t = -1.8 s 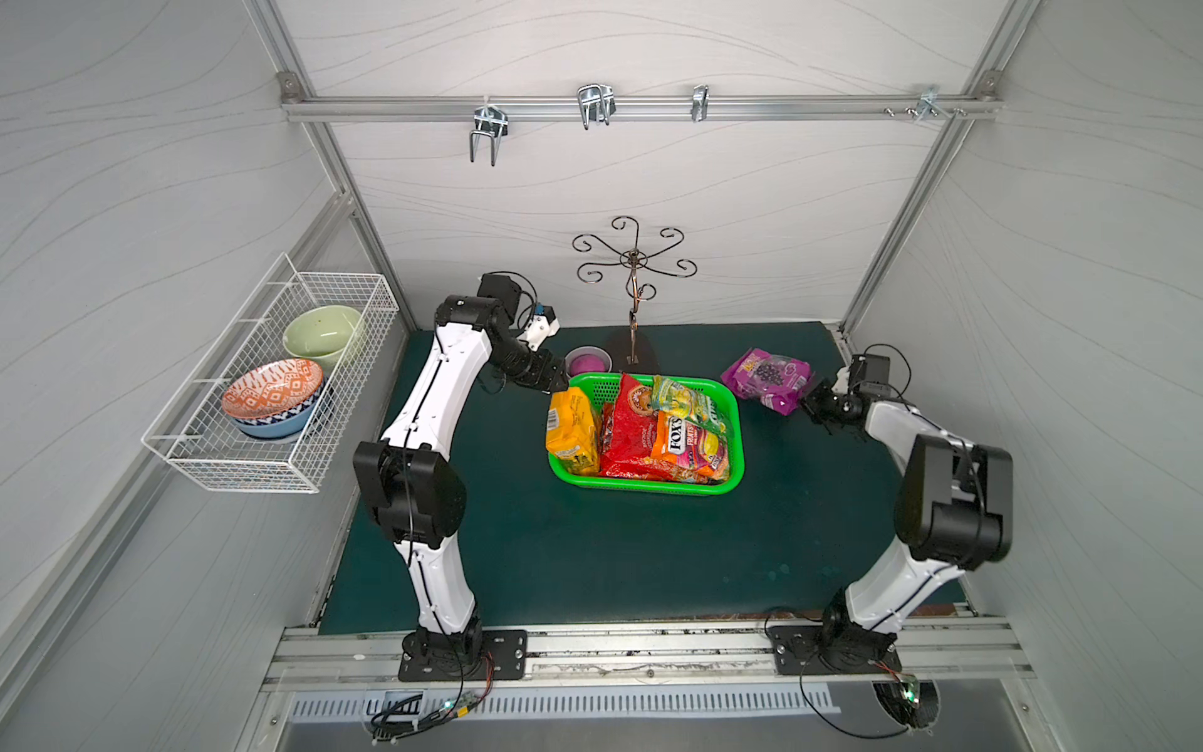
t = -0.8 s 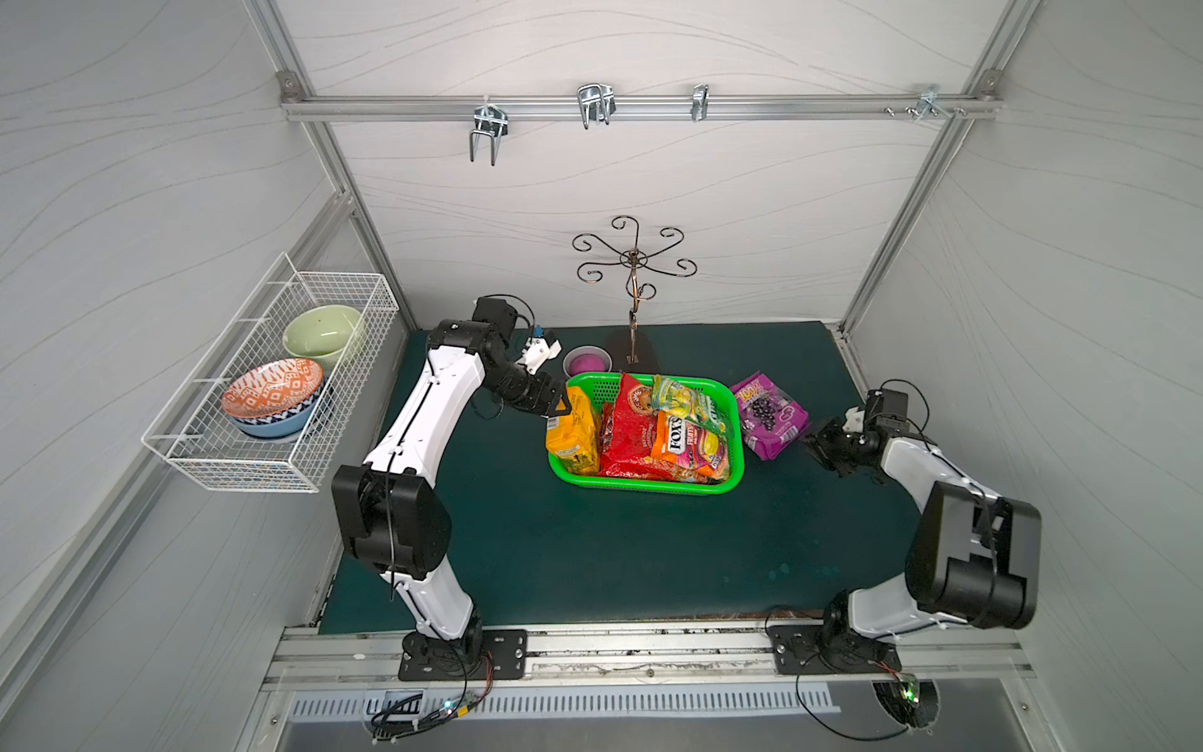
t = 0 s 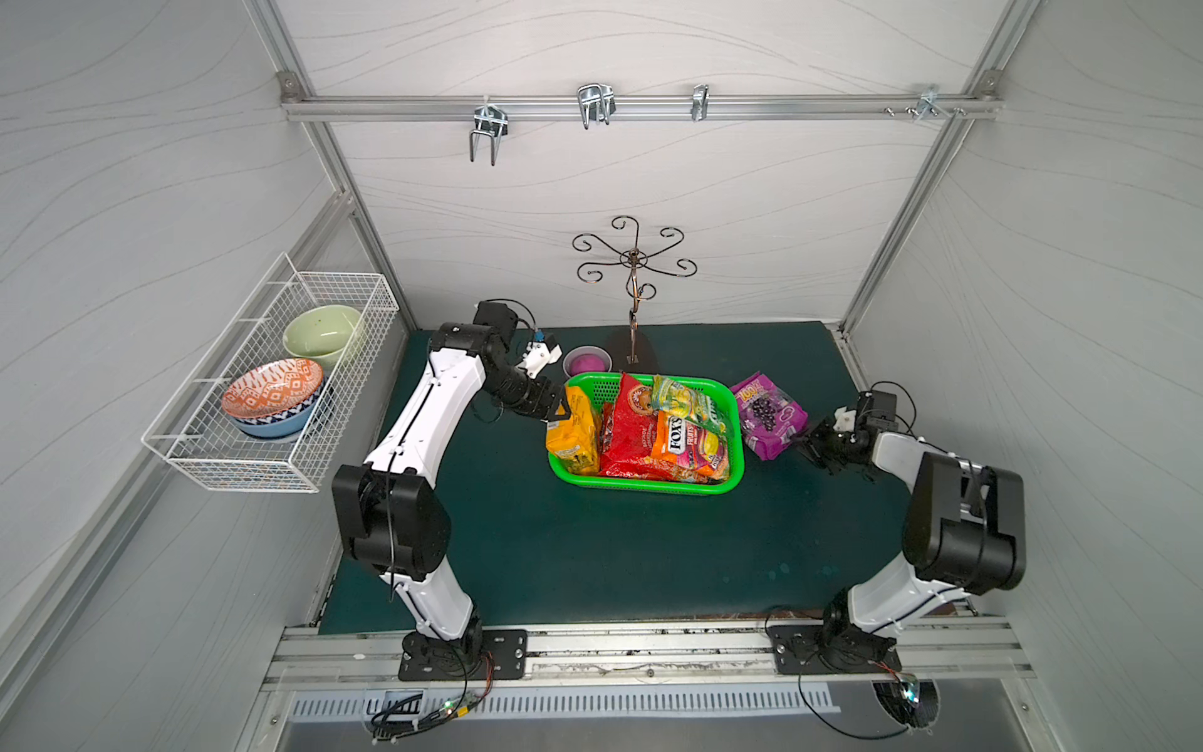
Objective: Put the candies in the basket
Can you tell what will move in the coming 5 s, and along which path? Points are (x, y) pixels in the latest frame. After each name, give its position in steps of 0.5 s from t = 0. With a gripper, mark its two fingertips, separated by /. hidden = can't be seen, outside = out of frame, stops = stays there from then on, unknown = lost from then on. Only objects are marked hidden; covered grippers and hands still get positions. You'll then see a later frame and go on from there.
purple candy bag: (767, 415) (765, 414) (778, 415) (785, 389) (755, 365) (741, 370) (726, 372) (677, 382) (618, 391) (606, 378) (604, 400)
green plastic basket: (647, 434) (647, 434) (647, 434) (647, 434) (647, 434) (647, 434) (652, 438) (662, 447) (669, 455) stops
yellow candy bag: (573, 432) (573, 432) (573, 432) (573, 432) (573, 432) (574, 432) (580, 443) (591, 461) (600, 474) stops
red candy bag: (632, 429) (632, 429) (632, 429) (632, 429) (632, 429) (632, 429) (636, 435) (647, 448) (656, 457) stops
orange Fox's candy bag: (690, 446) (690, 446) (690, 446) (690, 446) (690, 446) (690, 446) (696, 447) (709, 452) (718, 455) stops
robot's left gripper: (539, 409)/(569, 416) (539, 409)/(569, 417) (539, 409)/(569, 417) (536, 407)/(567, 414) (541, 375)/(571, 377) (555, 384)/(580, 387) (565, 396)/(585, 401) (571, 440)/(591, 444) (537, 404)/(559, 405) (547, 412)/(568, 411) (538, 410)/(560, 409)
robot's right gripper: (794, 438)/(800, 446) (790, 437)/(790, 438) (803, 421)/(803, 421) (807, 365)/(807, 365) (771, 340)/(771, 340) (753, 352)/(753, 352) (750, 356)/(750, 356) (681, 363)/(681, 363) (617, 375)/(617, 375) (605, 351)/(605, 351) (610, 391)/(610, 391)

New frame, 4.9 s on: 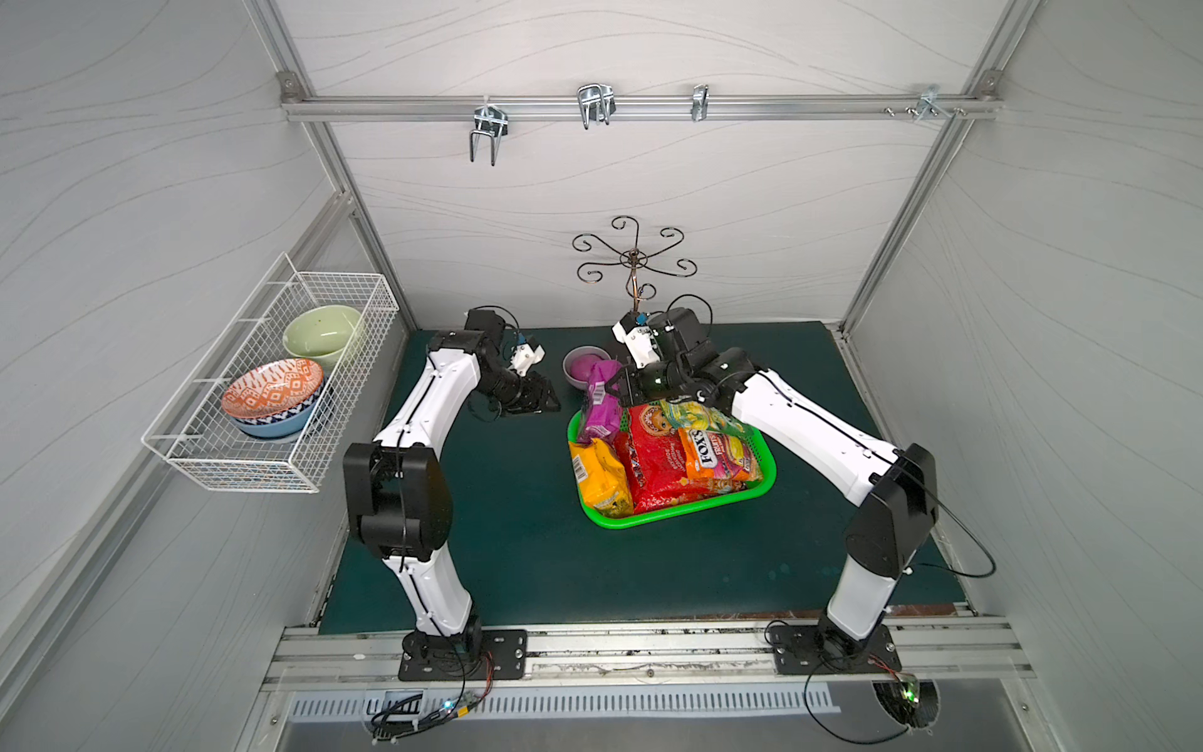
purple candy bag: (601, 400) (613, 400) (605, 407) (597, 413) (601, 405) (623, 410) (633, 409) (633, 410) (636, 413) stops
robot's left gripper: (538, 411)/(560, 409) (560, 391)/(581, 392) (583, 386)/(603, 390) (584, 389)/(603, 395) (572, 379)/(593, 386) (573, 368)/(595, 373) (574, 372)/(597, 376) (596, 371)/(615, 377) (618, 385)/(631, 394) (614, 398)/(625, 407) (597, 413)/(607, 421)
robot's right gripper: (607, 387)/(607, 387) (621, 390)/(621, 390) (596, 404)/(596, 404) (582, 413)/(582, 413) (587, 385)/(587, 385) (634, 391)/(634, 391) (665, 403)/(665, 403) (666, 405)/(666, 405) (674, 406)/(674, 406) (672, 404)/(672, 404) (657, 406)/(667, 409)

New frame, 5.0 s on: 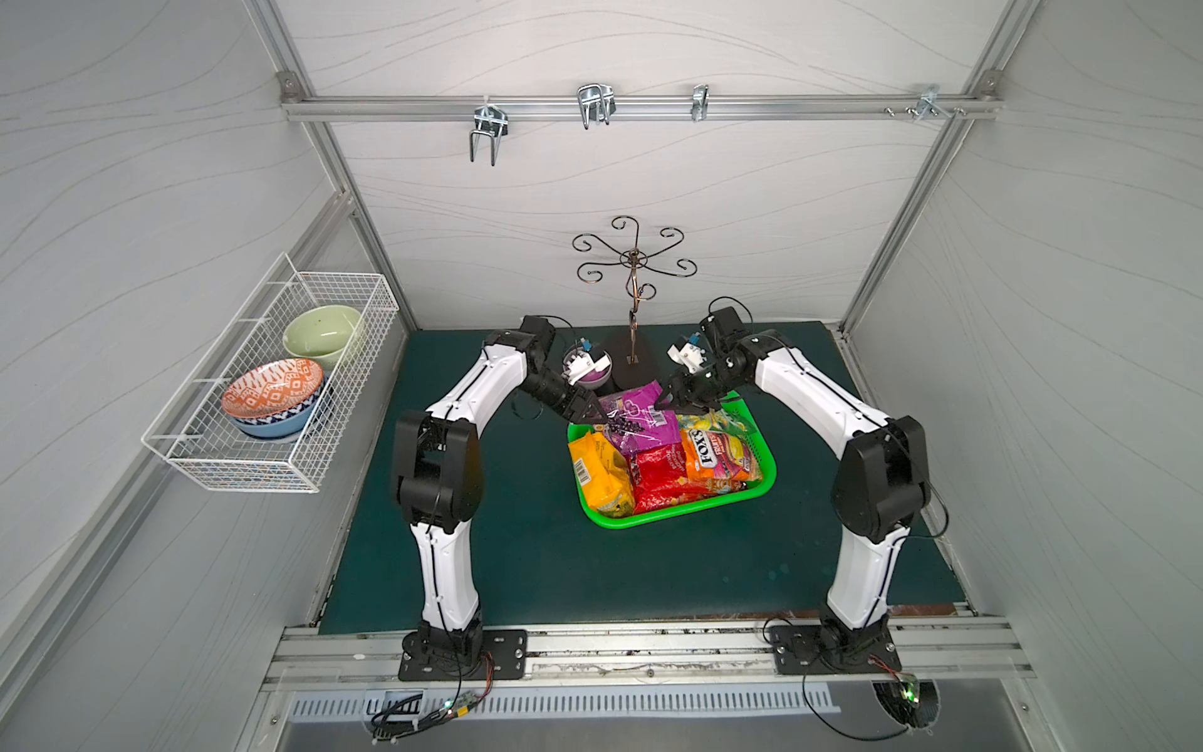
robot's left gripper: (597, 413)/(607, 421) (597, 388)/(610, 397) (606, 393)/(621, 402) (611, 400)/(622, 409) (609, 409)/(618, 418) (607, 411)/(616, 419) (595, 397)/(610, 405) (531, 392)/(562, 401) (481, 431)/(524, 436) (469, 436)/(512, 434) (470, 430)/(512, 428)
robot's right gripper: (657, 406)/(667, 409) (671, 392)/(686, 397) (656, 394)/(676, 396) (662, 426)/(665, 427) (650, 427)/(650, 427) (660, 428)/(665, 433) (676, 397)/(691, 403) (777, 375)/(828, 376) (800, 431)/(845, 443) (767, 433)/(810, 436) (767, 425)/(810, 427)

